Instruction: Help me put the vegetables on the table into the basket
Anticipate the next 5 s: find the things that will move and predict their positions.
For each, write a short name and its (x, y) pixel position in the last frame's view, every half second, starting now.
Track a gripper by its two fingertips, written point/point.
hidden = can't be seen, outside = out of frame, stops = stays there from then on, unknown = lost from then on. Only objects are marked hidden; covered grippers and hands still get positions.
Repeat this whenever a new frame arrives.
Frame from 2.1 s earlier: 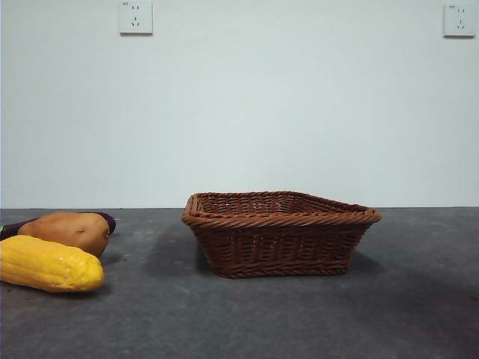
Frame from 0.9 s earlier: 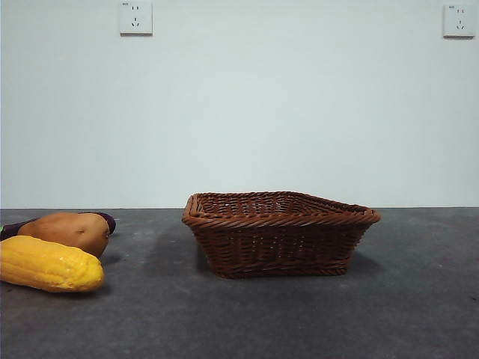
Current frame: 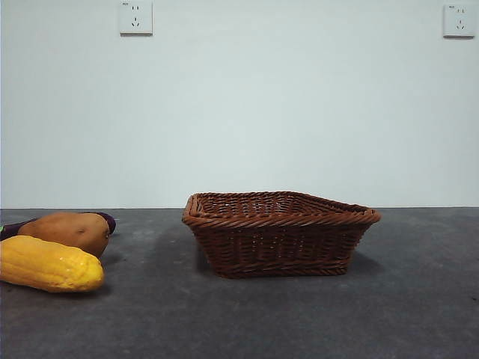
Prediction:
brown wicker basket: (280, 234) (280, 234) (280, 234) (280, 234) (280, 234) (280, 234) (282, 203) (307, 71) (346, 3) (352, 2) (354, 2)
yellow corn cob: (46, 264) (46, 264) (46, 264) (46, 264) (46, 264) (46, 264) (46, 264) (46, 264) (46, 264) (46, 264) (36, 265)
left gripper: outside outside outside outside outside outside outside (50, 98)/(0, 114) (91, 212)/(0, 224) (87, 253)/(0, 259) (62, 261)/(0, 263)
right gripper: outside outside (393, 14)/(451, 66) (309, 149)/(365, 170) (300, 197)/(355, 210) (297, 212)/(338, 221) (313, 180)/(319, 181) (324, 60)/(331, 61) outside outside outside

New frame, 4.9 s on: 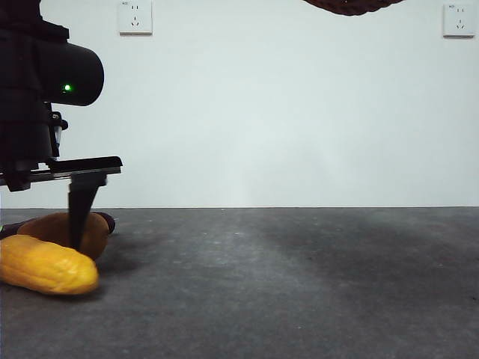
brown wicker basket: (353, 2) (358, 2) (352, 11) (344, 183) (278, 190) (253, 193) (255, 194) (291, 114) (334, 41) (341, 40) (341, 51)
yellow corn cob: (43, 266) (6, 262) (13, 72) hidden (241, 138) (254, 158) (259, 173) (295, 103) (344, 19) (365, 15) (372, 36)
left gripper: (75, 258)/(0, 262) (11, 274)/(0, 269) (24, 71)/(0, 76) outside (266, 129)/(223, 148) (285, 134)/(239, 159) (299, 105)/(226, 160) (123, 56)/(85, 72) (92, 138)/(75, 140) (88, 212)/(72, 211) (84, 240)/(69, 234)
right gripper: outside outside outside (356, 144)/(366, 144) (320, 143)/(331, 143) (306, 144)/(317, 145) (307, 145)/(317, 146) (339, 71)/(350, 72) outside outside outside

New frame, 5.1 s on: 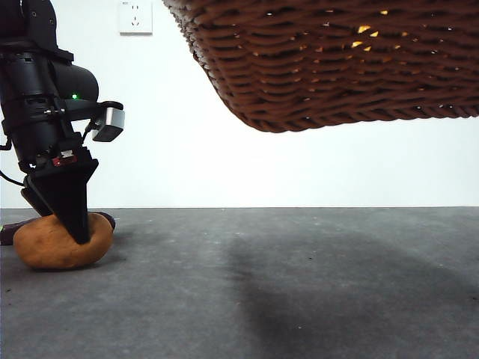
brown wicker basket: (341, 52) (347, 98) (329, 180) (277, 187) (275, 188) (270, 177) (261, 142) (273, 162) (275, 160) (278, 182) (246, 227)
yellow corn cob: (373, 39) (389, 85) (342, 157) (284, 166) (282, 169) (277, 158) (272, 127) (290, 143) (293, 138) (296, 155) (271, 200)
brown potato: (63, 241) (63, 150) (69, 11) (178, 88) (203, 136) (194, 152) hidden (191, 117) (189, 114) (194, 138) (172, 188)
purple eggplant: (58, 229) (58, 229) (58, 229) (58, 229) (58, 229) (58, 229) (58, 229) (58, 229) (58, 229) (59, 182) (78, 13)
left gripper: (83, 243)/(69, 236) (89, 145)/(65, 144) outside (207, 82)/(173, 84) (238, 113)/(197, 120) (208, 29)/(169, 56) (100, 41)/(68, 50) (85, 171)/(62, 168) (81, 232)/(68, 226) (82, 229)/(72, 224) outside
right gripper: outside (391, 49)/(403, 51) (352, 126)/(363, 126) (313, 132)/(324, 132) (310, 132)/(321, 132) (309, 122)/(319, 122) (308, 86)/(319, 87) (309, 97)/(319, 98) (303, 99)/(314, 100) (303, 117)/(314, 117) (288, 161)/(299, 162)

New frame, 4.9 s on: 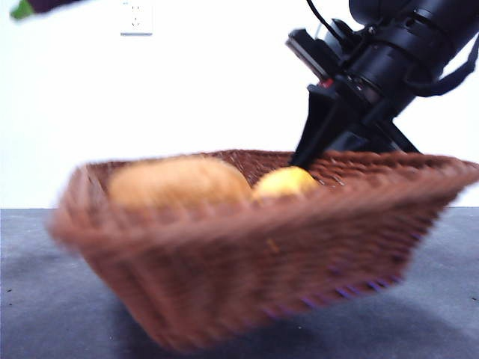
brown wicker basket: (254, 239) (213, 181) (216, 198) (197, 131) (333, 36) (388, 160) (396, 232) (397, 245) stops
yellow corn cob: (281, 206) (236, 174) (241, 183) (207, 128) (333, 24) (411, 146) (429, 221) (433, 240) stops
brown potato: (181, 196) (139, 157) (144, 160) hidden hidden (357, 171) (358, 212) (360, 224) stops
purple eggplant: (56, 0) (162, 64) hidden hidden hidden (389, 162) (389, 208) (392, 226) stops
left gripper: outside (183, 83)/(171, 75) (191, 110)/(183, 102) outside outside outside outside outside outside outside outside
right gripper: (290, 168)/(301, 168) (280, 136)/(290, 138) (279, 141)/(289, 142) (283, 99)/(293, 100) outside (432, 151)/(439, 152) (430, 199)/(437, 200) (433, 219)/(441, 220) (432, 160)/(470, 176) outside outside

